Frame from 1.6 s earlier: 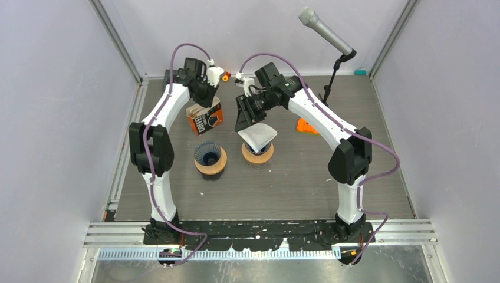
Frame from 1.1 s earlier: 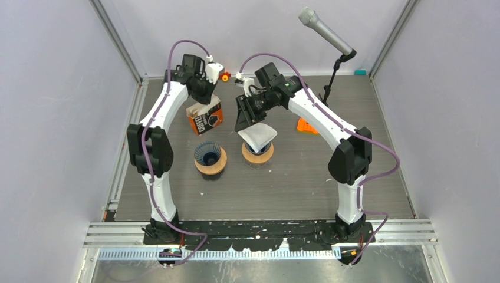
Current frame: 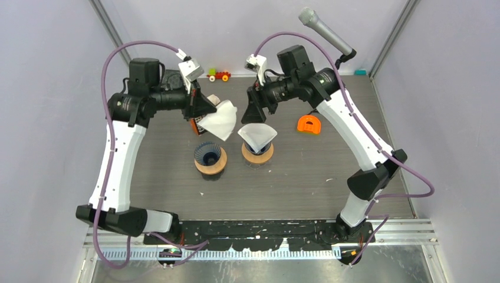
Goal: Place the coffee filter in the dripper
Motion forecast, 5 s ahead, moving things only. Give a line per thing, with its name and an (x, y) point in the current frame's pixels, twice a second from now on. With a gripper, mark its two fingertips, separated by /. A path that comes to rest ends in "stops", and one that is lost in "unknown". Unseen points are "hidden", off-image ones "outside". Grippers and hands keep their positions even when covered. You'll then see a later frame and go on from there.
white paper coffee filter: (220, 120) (230, 119) (239, 118) (242, 124) (244, 135) (245, 142) (246, 143) (246, 143) (246, 142) (246, 141) (247, 137)
robot's left gripper: (217, 108)/(217, 109) (229, 108)/(229, 109) (231, 107)/(233, 110) (243, 123)/(243, 124) (241, 135)/(241, 135) (243, 143)/(243, 144) (243, 142)/(243, 143) (243, 141)/(243, 142) (243, 140)/(243, 140) (244, 140)/(244, 141) (246, 135)/(246, 136)
robot's right gripper: (242, 121)/(248, 110) (243, 141)/(245, 133) (246, 135)/(246, 135) (249, 136)/(249, 136) (260, 136)/(263, 127) (264, 125)/(265, 122) (259, 128)/(259, 126) (256, 131)/(257, 129) (255, 133)/(255, 132) (255, 133)/(258, 127) (253, 140)/(254, 136)

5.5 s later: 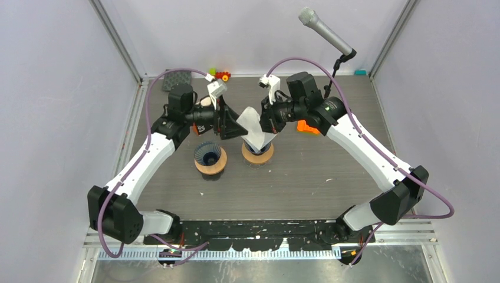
white paper coffee filter: (251, 127) (252, 106) stops
robot's left gripper: (243, 120)/(248, 131) (238, 103)/(255, 111) (244, 106)/(261, 114) (243, 105)/(256, 111) (245, 101)/(255, 106) (249, 102)/(256, 105) (253, 104)/(254, 104) (247, 100)/(248, 100) (244, 99)/(246, 100) (243, 100)/(253, 104) (249, 105)/(254, 107)
robot's right gripper: (255, 128)/(255, 128) (254, 110)/(254, 110) (254, 109)/(254, 109) (255, 108)/(255, 108) (256, 108)/(256, 108) (257, 108)/(257, 108) (259, 107)/(259, 107) (262, 106)/(263, 106) (264, 106)/(265, 106) (261, 108)/(261, 108) (261, 108)/(261, 108)

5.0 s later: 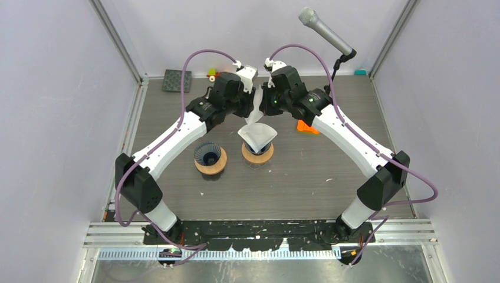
white paper coffee filter: (255, 106) (252, 105) (252, 106) (251, 107) (239, 113) (218, 133) (204, 150) (202, 153) (205, 153) stops
robot's left gripper: (249, 105)/(253, 107) (244, 102)/(249, 104) (239, 100)/(247, 104) (241, 100)/(245, 102) (234, 107)/(234, 107) (208, 132)/(209, 133) (200, 145)/(201, 146) (198, 151)/(199, 152) (202, 151)/(203, 152) stops
robot's right gripper: (261, 108)/(261, 108) (261, 108)/(261, 108) (260, 109)/(260, 109) (259, 110)/(259, 110) (245, 118)/(258, 114) (234, 128)/(243, 121) (230, 127)/(239, 122) (226, 130)/(236, 127) (222, 138)/(231, 135) (220, 137)/(229, 133) (219, 142)/(228, 137)

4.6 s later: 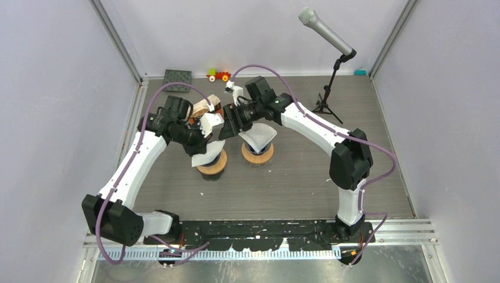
robot's left gripper: (206, 151)/(206, 151) (206, 151)/(206, 152) (206, 152)/(207, 153) (205, 151)/(207, 154) (198, 143)/(206, 153) (197, 149)/(204, 157) (199, 156)/(199, 157) (200, 148)/(200, 149) (198, 152)/(199, 153) (197, 148)/(197, 150) (191, 142)/(200, 151)
robot's right gripper: (220, 139)/(228, 135) (219, 143)/(227, 138) (218, 142)/(225, 136) (218, 146)/(225, 141) (217, 146)/(223, 141) (217, 146)/(223, 142) (216, 146)/(223, 141) (215, 145)/(223, 139) (216, 146)/(220, 143) stops

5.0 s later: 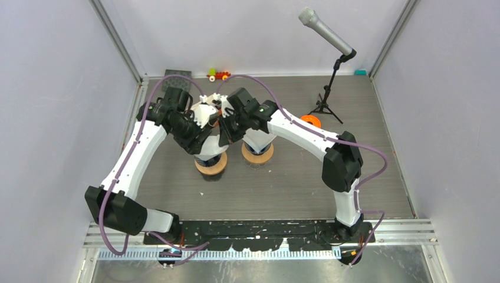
robot's left gripper: (191, 142)/(200, 152) (186, 141)/(199, 149) (182, 149)/(196, 155) (183, 150)/(196, 154) (187, 151)/(200, 154) (188, 153)/(201, 155) (190, 154)/(202, 157) stops
robot's right gripper: (220, 145)/(220, 145) (219, 146)/(219, 146) (221, 148)/(221, 148) (221, 149)/(221, 149) (219, 151)/(220, 150) (218, 152)/(223, 149) stops

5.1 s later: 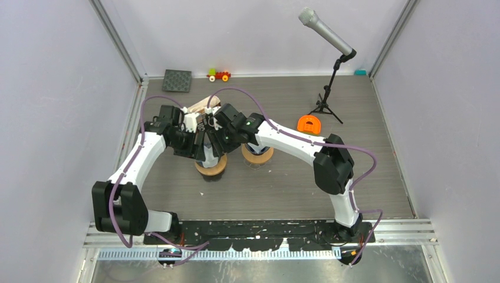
robot's left gripper: (192, 156)/(204, 159) (190, 157)/(203, 160) (188, 156)/(202, 159) (187, 153)/(203, 156) (187, 145)/(204, 150) (193, 121)/(210, 125) (232, 118)/(248, 123) (240, 126)/(255, 130) (237, 134)/(252, 138) (236, 136)/(250, 140) (236, 139)/(250, 143)
robot's right gripper: (216, 155)/(224, 150) (214, 157)/(223, 152) (216, 157)/(225, 151) (214, 156)/(224, 150) (214, 152)/(225, 145) (231, 120)/(243, 113) (269, 123)/(282, 119) (269, 131)/(281, 127) (268, 137)/(280, 133) (268, 139)/(280, 136) (267, 142)/(279, 138)

